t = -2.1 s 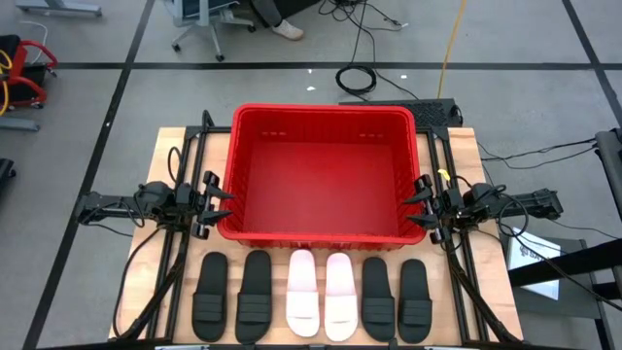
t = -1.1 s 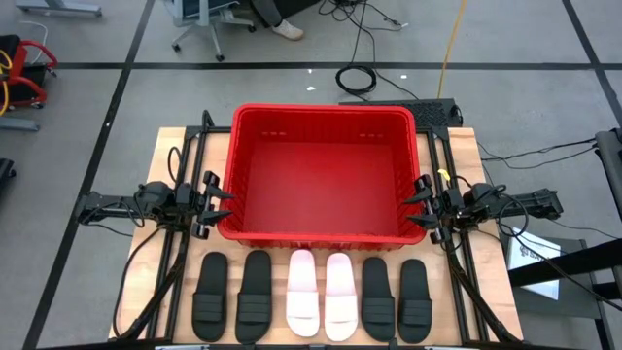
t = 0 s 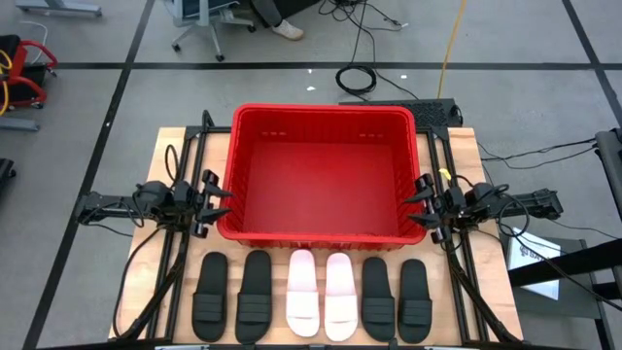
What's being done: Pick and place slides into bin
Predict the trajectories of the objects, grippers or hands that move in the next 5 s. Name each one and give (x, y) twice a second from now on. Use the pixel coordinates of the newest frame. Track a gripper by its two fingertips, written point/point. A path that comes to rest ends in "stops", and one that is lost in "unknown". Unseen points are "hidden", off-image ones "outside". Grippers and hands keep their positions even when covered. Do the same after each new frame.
robot's left gripper: (231, 195)/(228, 210) (228, 191)/(225, 205) (222, 183)/(220, 198) (217, 175)/(215, 190) (223, 173)/(221, 189) (224, 173)/(221, 190) (225, 172)/(222, 188) (227, 174)/(225, 190) (229, 176)/(228, 192) (236, 179)/(234, 194) (239, 180)/(237, 196)
robot's right gripper: (405, 217)/(401, 205) (407, 216)/(403, 204) (414, 211)/(410, 198) (421, 205)/(417, 191) (424, 217)/(417, 202) (418, 244)/(409, 232) (425, 281)/(419, 269) (421, 306)/(418, 296) (424, 314)/(422, 307) (421, 307)/(419, 299) (421, 305)/(420, 297)

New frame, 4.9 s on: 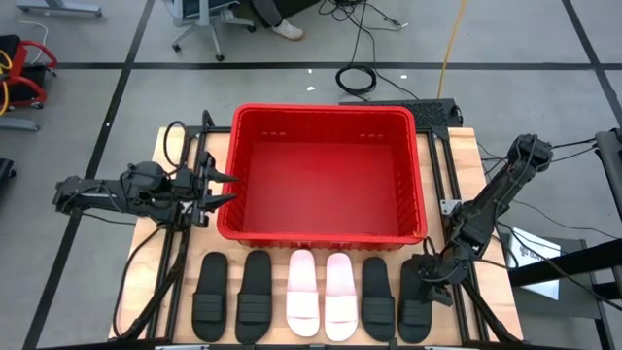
black slide sandal: (415, 301) (415, 301) (416, 305) (417, 305) (418, 305) (416, 304) (414, 303) (410, 300) (404, 292) (393, 271) (369, 230)
robot's right gripper: (422, 305)/(421, 297) (419, 311)/(418, 303) (419, 315)/(418, 311) (421, 314)/(421, 314) (423, 314)/(423, 314) (424, 310)/(424, 310) (437, 314)/(437, 314) (427, 305)/(427, 305) (423, 296)/(422, 296) (407, 274)/(407, 274) (381, 238)/(381, 238)

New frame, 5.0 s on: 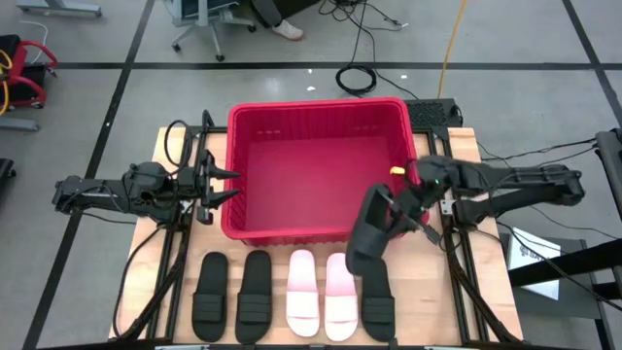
black slide sandal: (369, 230) (357, 188) (351, 170) (346, 168) (339, 184) (334, 194) (335, 196) (337, 204) stops
robot's right gripper: (381, 238)/(381, 238) (363, 196)/(363, 196) (355, 169)/(355, 169) (349, 174)/(349, 174) (343, 187)/(343, 187) (337, 201)/(337, 201) (337, 207)/(337, 206) (339, 215)/(339, 215) (338, 213)/(338, 211) (341, 210)/(339, 206) (337, 193)/(335, 187)

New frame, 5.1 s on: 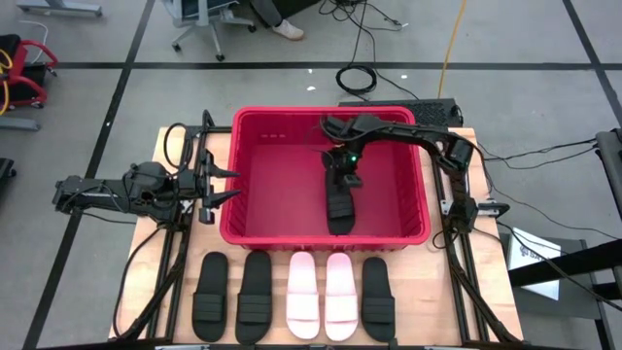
robot's left gripper: (241, 175)/(241, 191) (241, 175)/(241, 191) (241, 175)/(241, 191) (241, 175)/(241, 191) (241, 181)/(240, 197) (248, 194)/(245, 210) (253, 195)/(248, 211) stops
robot's right gripper: (335, 189)/(333, 183) (332, 180)/(330, 173) (330, 165)/(327, 157) (331, 175)/(328, 166) (334, 209)/(330, 200) (346, 254)/(340, 245) (357, 280)/(352, 270) (363, 296)/(360, 286) (360, 284)/(358, 273) (356, 265)/(354, 255) (335, 279)/(331, 269)

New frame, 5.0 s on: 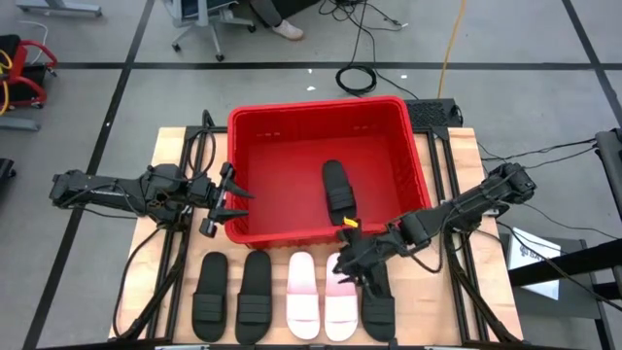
black slide sandal: (377, 300) (377, 300) (377, 300) (377, 300) (377, 300) (377, 300) (377, 300) (377, 300) (377, 301) (374, 312) (362, 316)
robot's right gripper: (336, 281)/(332, 271) (315, 257)/(312, 247) (308, 247)/(306, 238) (325, 274)/(321, 264) (352, 294)/(347, 282) (370, 303)/(367, 292) (381, 308)/(379, 298) (382, 314)/(380, 305) (381, 310)/(381, 309) (381, 323)/(381, 323) (374, 324)/(373, 324)

